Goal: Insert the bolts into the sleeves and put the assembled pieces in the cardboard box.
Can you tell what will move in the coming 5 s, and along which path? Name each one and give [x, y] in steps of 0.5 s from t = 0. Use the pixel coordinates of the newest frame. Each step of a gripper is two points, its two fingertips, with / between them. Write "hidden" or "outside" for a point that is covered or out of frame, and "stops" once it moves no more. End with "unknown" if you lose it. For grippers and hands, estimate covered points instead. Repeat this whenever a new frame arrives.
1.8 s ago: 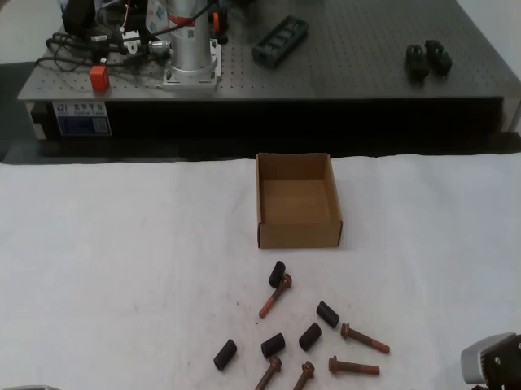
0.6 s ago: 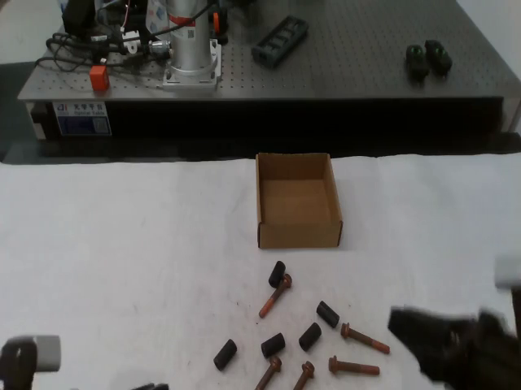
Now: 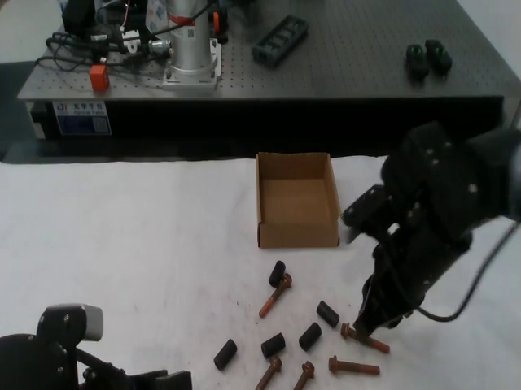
rusty bolt: [365, 338] [364, 341] [375, 313] [387, 285] [399, 276] [393, 310] [347, 192] [311, 185] [303, 207] [293, 236] [276, 192]
black sleeve: [225, 354] [225, 354] [225, 354] [225, 354] [225, 354] hidden [284, 258] [289, 263] [292, 266] [288, 268] [274, 186]
left gripper: [190, 383]/[166, 379] [191, 384]/[168, 379] [209, 375]/[186, 367] [227, 365]/[205, 355] [229, 371]/[210, 359] [235, 333]/[221, 325] [282, 290]/[273, 277] [298, 288]/[290, 272] [300, 291]/[293, 275] [296, 286]/[289, 271] [284, 198]/[271, 189]
right gripper: [361, 331]/[392, 323] [356, 355]/[375, 344] [368, 321]/[383, 309] [380, 286]/[392, 274] [390, 275]/[399, 262] [381, 303]/[392, 289] [342, 180]/[351, 168] [307, 169]/[315, 157] [297, 192]/[305, 180] [283, 230]/[293, 217] [367, 174]/[378, 156]

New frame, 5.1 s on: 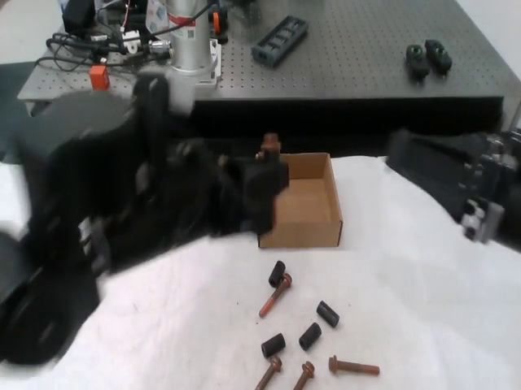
rusty bolt: [272, 180] [309, 180] [324, 206] [326, 208] [326, 208] [326, 208] hidden hidden hidden hidden [326, 208]
black sleeve: [271, 165] hidden [323, 207] [326, 206] [326, 206] [326, 206] hidden hidden hidden hidden [326, 206]
rusty bolt: [353, 367] [353, 367] [353, 367] [353, 367] [356, 364] [369, 349] [430, 358] [450, 365] [424, 319] [390, 260] [355, 201]
black sleeve: [310, 336] [310, 336] [310, 336] [310, 336] [310, 336] [310, 336] [310, 336] [310, 336] [317, 308] [326, 273] [335, 239]
left gripper: [281, 176]/[266, 168] [314, 170]/[301, 166] [328, 186]/[306, 184] [306, 150]/[275, 147] [244, 161]/[212, 158] [260, 251]/[235, 248] [312, 327]/[290, 322] [319, 342]/[302, 334] [326, 317]/[310, 308] [335, 286]/[320, 277] [344, 254]/[330, 246]
right gripper: [389, 158]/[400, 139] [428, 277]/[436, 265] [433, 324]/[445, 318] [378, 358]/[407, 363] [349, 375]/[367, 362] [363, 352]/[375, 342] [417, 354]/[430, 344] [436, 358]/[449, 347] [412, 311]/[424, 300] [381, 250]/[392, 240] [350, 190]/[359, 179]

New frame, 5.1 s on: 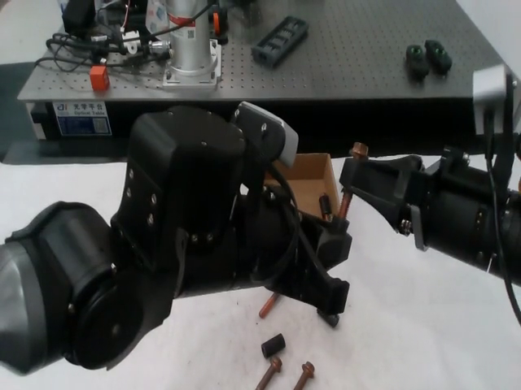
rusty bolt: [348, 189] [335, 170] [323, 169] [314, 194] hidden hidden hidden hidden [311, 204] hidden [311, 204]
black sleeve: [337, 232] [331, 179] [323, 159] [313, 188] hidden hidden hidden hidden [312, 201] hidden [312, 201]
rusty bolt: [267, 376] [267, 376] [267, 376] [267, 376] [267, 376] [267, 376] [267, 376] hidden hidden [307, 210] [323, 197]
black sleeve: [328, 314] [328, 314] [328, 314] [328, 314] [328, 314] [328, 314] [336, 312] [373, 305] [411, 298] [395, 345] [332, 289]
left gripper: [346, 248]/[332, 240] [338, 188]/[324, 182] [330, 161]/[314, 157] [320, 182]/[300, 179] [293, 208]/[271, 204] [254, 236]/[233, 229] [227, 270]/[207, 259] [249, 321]/[230, 311] [271, 373]/[253, 363] [306, 236]/[292, 229] [331, 189]/[320, 182]
right gripper: [344, 178]/[353, 167] [382, 181]/[390, 169] [413, 209]/[421, 197] [435, 276]/[443, 265] [415, 307]/[424, 297] [367, 315]/[379, 304] [336, 320]/[349, 308] [370, 314]/[383, 302] [405, 308]/[417, 296] [387, 356]/[397, 344] [324, 299]/[332, 288]

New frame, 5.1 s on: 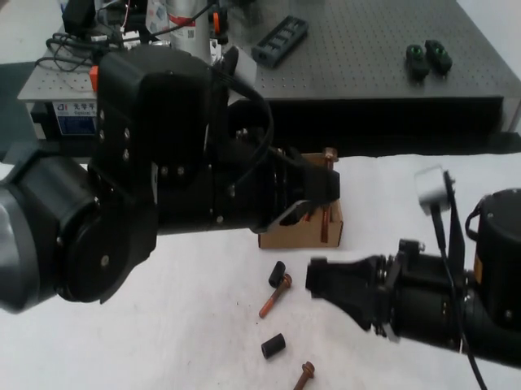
rusty bolt: [327, 194] [326, 185] [326, 183] [345, 183] [339, 190] [308, 206] [301, 210] stops
black sleeve: [317, 271] [321, 245] [322, 229] [345, 190] [340, 181] [308, 202] [301, 208] stops
left gripper: [335, 187]/[325, 179] [335, 175]/[324, 168] [335, 175]/[324, 167] [322, 192]/[314, 176] [304, 243]/[297, 220] [289, 313]/[278, 287] [313, 388]/[288, 380] [309, 388]/[292, 381] outside outside outside
right gripper: [309, 281]/[317, 271] [311, 255]/[320, 245] [312, 237]/[321, 228] [334, 195]/[345, 187] [331, 181]/[344, 175] [302, 196]/[317, 193] [317, 108]/[350, 113] [364, 136]/[390, 147] [373, 189]/[401, 202] [372, 248]/[404, 263] [371, 283]/[406, 299]

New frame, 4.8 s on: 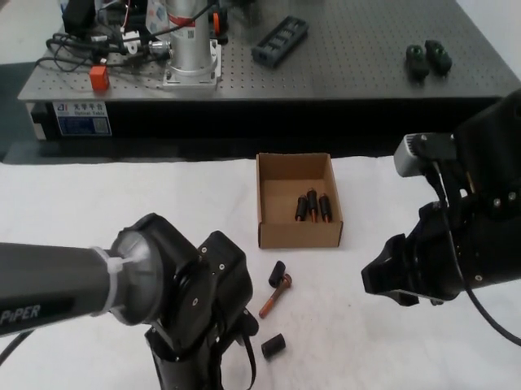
rusty bolt: hidden hidden hidden [172, 309] [155, 292] [155, 292] [157, 293] [188, 267] [239, 179] [238, 175] [237, 171]
black sleeve: [274, 345] [274, 345] [274, 345] [274, 345] [273, 345] [270, 344] hidden hidden [254, 317] [255, 291] [255, 264]
left gripper: outside outside outside [180, 298]/[167, 291] [165, 281]/[151, 274] [165, 281]/[151, 274] [167, 282]/[153, 275] [198, 259]/[184, 251] [247, 174]/[234, 167] [246, 170]/[233, 163] [244, 166]/[231, 159]
right gripper: [371, 284]/[406, 299] [371, 283]/[405, 299] [359, 289]/[392, 304] [306, 320]/[334, 329] [273, 346]/[300, 343] [267, 351]/[282, 337] [266, 350]/[273, 335] [263, 339]/[270, 325] [247, 336]/[257, 322] [246, 308]/[257, 295] [246, 280]/[257, 268]

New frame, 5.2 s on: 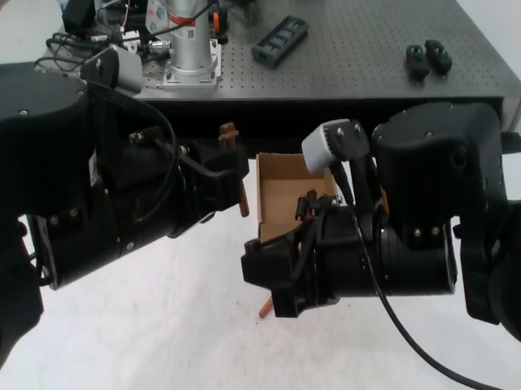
rusty bolt: [237, 169] [240, 162] [243, 169] [293, 188] [291, 197] [288, 207] [278, 207] stops
black sleeve: [256, 253] [250, 222] [251, 202] [290, 171] [289, 188] [287, 205] [278, 204] [278, 204] hidden hidden hidden
rusty bolt: [276, 295] [276, 295] [276, 295] [276, 295] [276, 295] [276, 295] [276, 295] [276, 295] [282, 294] [288, 293] [292, 292]
left gripper: [243, 164]/[230, 157] [245, 154]/[232, 147] [250, 162]/[236, 154] [263, 165]/[221, 151] [247, 213]/[214, 198] [230, 262]/[207, 245] [217, 254]/[194, 238] [212, 262]/[189, 245] [211, 264]/[188, 247] stops
right gripper: [246, 269]/[257, 258] [240, 236]/[252, 225] [241, 219]/[252, 209] [282, 180]/[295, 171] [281, 186]/[296, 181] [281, 193]/[298, 192] [279, 177]/[314, 174] [268, 285]/[297, 284] [276, 290]/[299, 288] [285, 296]/[301, 292] [290, 299]/[302, 294]

